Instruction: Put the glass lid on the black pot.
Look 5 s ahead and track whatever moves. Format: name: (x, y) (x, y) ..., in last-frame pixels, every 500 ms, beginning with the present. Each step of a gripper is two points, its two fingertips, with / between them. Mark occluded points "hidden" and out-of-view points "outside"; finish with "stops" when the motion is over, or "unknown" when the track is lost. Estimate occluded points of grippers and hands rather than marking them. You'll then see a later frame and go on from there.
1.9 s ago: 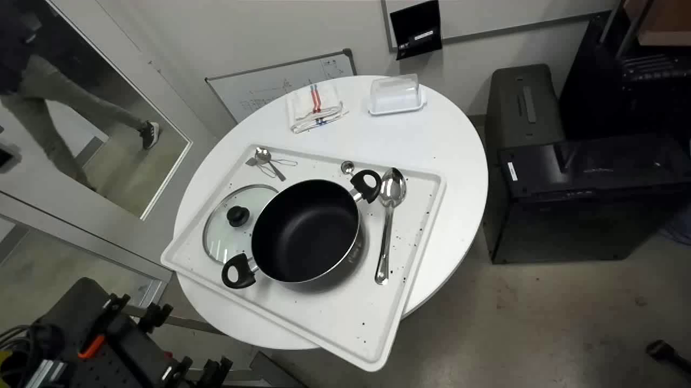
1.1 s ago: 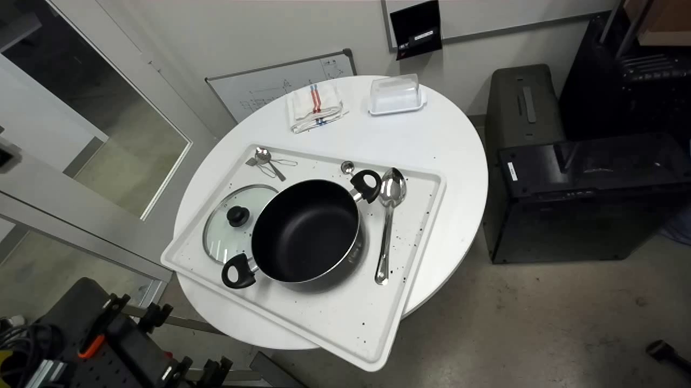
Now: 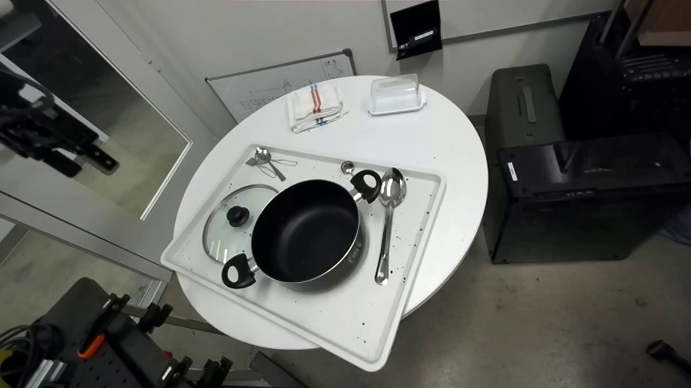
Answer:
glass lid with black knob: (243, 224) (243, 224) (243, 224) (243, 224) (243, 224) (243, 224) (243, 224) (242, 224) (240, 221) (237, 218) (226, 208)
gripper: (116, 169)/(82, 173) (156, 182)/(121, 188) (191, 194)/(157, 202) (216, 201)/(184, 209) (233, 206)/(204, 213) (243, 209)/(216, 216) (248, 211)/(221, 218) (247, 213)/(229, 218) (246, 214)/(232, 217) (241, 210)/(227, 213) (228, 196)/(214, 201)

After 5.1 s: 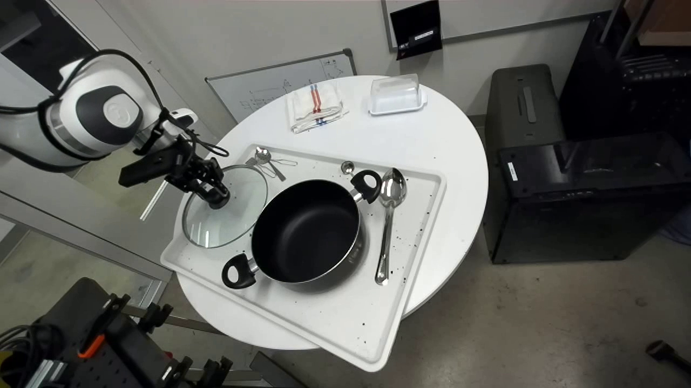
glass lid with black knob: (225, 206) (216, 201) (221, 203) (241, 211) (264, 223) (280, 225) (296, 226) (302, 223) stops
gripper: (226, 195)/(212, 199) (216, 189)/(201, 193) (221, 190)/(205, 194) (240, 199)/(225, 199) (264, 213)/(249, 209) (281, 219)/(266, 212) (295, 219)/(280, 211) (303, 216)/(289, 209) (304, 217)/(289, 209) (303, 219)/(289, 211) (304, 222)/(289, 214)

